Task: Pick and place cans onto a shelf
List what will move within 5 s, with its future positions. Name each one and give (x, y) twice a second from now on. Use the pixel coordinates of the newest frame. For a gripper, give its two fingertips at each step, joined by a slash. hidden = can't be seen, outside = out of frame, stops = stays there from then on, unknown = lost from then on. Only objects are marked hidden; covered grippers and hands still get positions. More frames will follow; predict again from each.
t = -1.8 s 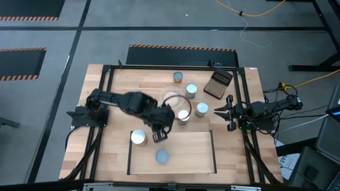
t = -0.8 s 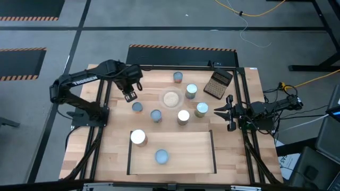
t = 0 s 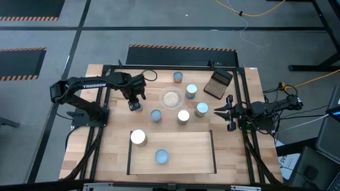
short can with blue lid: (138, 108) hidden hidden hidden hidden hidden hidden hidden hidden (157, 98) (154, 113)
robot's left gripper: (135, 100)/(137, 103) (140, 104)/(142, 107) (140, 104)/(143, 107) (140, 105)/(143, 108) (140, 105)/(143, 108) (140, 107)/(143, 110) (140, 108)/(141, 109) (141, 108)/(142, 108) (144, 98)/(144, 98) (155, 94)/(155, 94) (155, 120)/(155, 120)

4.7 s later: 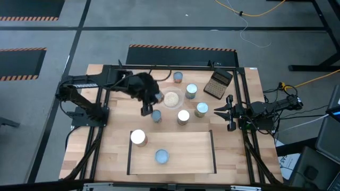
short can with blue lid: (157, 98) (152, 123) (148, 148) (145, 159) (144, 160) hidden hidden hidden hidden (143, 161) (143, 161)
robot's left gripper: (158, 101)/(158, 101) (152, 131)/(152, 131) (146, 155)/(146, 155) (143, 167)/(143, 167) (142, 166)/(142, 166) (143, 166)/(143, 166) (144, 163)/(144, 166) (144, 163)/(144, 166) (150, 163)/(149, 165) (145, 137)/(145, 138) (137, 132)/(138, 136)

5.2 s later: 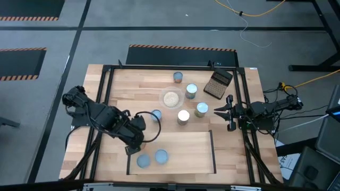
robot's left gripper: (136, 133)/(137, 138) (133, 136)/(135, 140) (134, 135)/(136, 139) (136, 133)/(137, 137) (137, 130)/(139, 134) (137, 129)/(139, 134) (137, 130)/(138, 134) (138, 131)/(138, 132) (139, 130)/(139, 130) (141, 130)/(141, 130) (143, 130)/(143, 131)

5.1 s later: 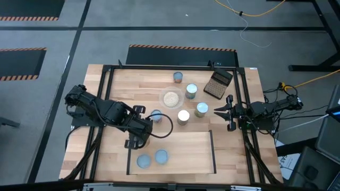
robot's left gripper: (143, 130)/(143, 131) (144, 129)/(144, 132) (144, 129)/(143, 132) (142, 125)/(141, 128) (135, 109)/(135, 113) (138, 107)/(138, 111) (141, 106)/(142, 109) stops
robot's right gripper: (214, 113)/(214, 110) (214, 113)/(214, 110) (214, 113)/(214, 110) (214, 113)/(214, 110) (214, 113)/(214, 110) (214, 113)/(214, 110) (220, 106)/(219, 100) (216, 98)/(217, 91) (195, 105)/(196, 98) (187, 116)/(186, 109) (186, 122)/(184, 117)

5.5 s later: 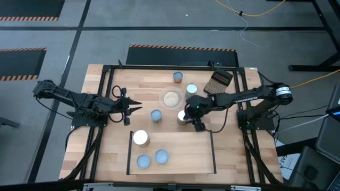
tall olive can with silver lid: (183, 118) (183, 118) (183, 118) (182, 115) (174, 109) (167, 110) (165, 121) (162, 132) (161, 138) stops
robot's right gripper: (186, 123)/(184, 118) (185, 122)/(184, 120) (184, 121)/(184, 121) (184, 118)/(184, 118) (177, 109)/(177, 109) (170, 119)/(170, 119) (164, 138)/(164, 138) (164, 141)/(164, 141) (165, 143)/(165, 143) stops

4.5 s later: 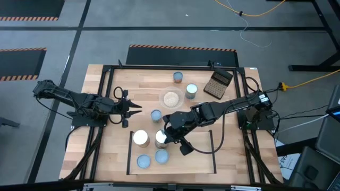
tall olive can with silver lid: (161, 139) (161, 138) (162, 138) (162, 138) (163, 138) (163, 138) (164, 133) (161, 135) stops
robot's right gripper: (165, 143)/(165, 143) (166, 144)/(165, 143) (166, 144)/(165, 142) (166, 141)/(164, 137) (172, 140)/(168, 134) (171, 139)/(167, 134) (169, 138)/(168, 136) (166, 139)/(165, 139) stops

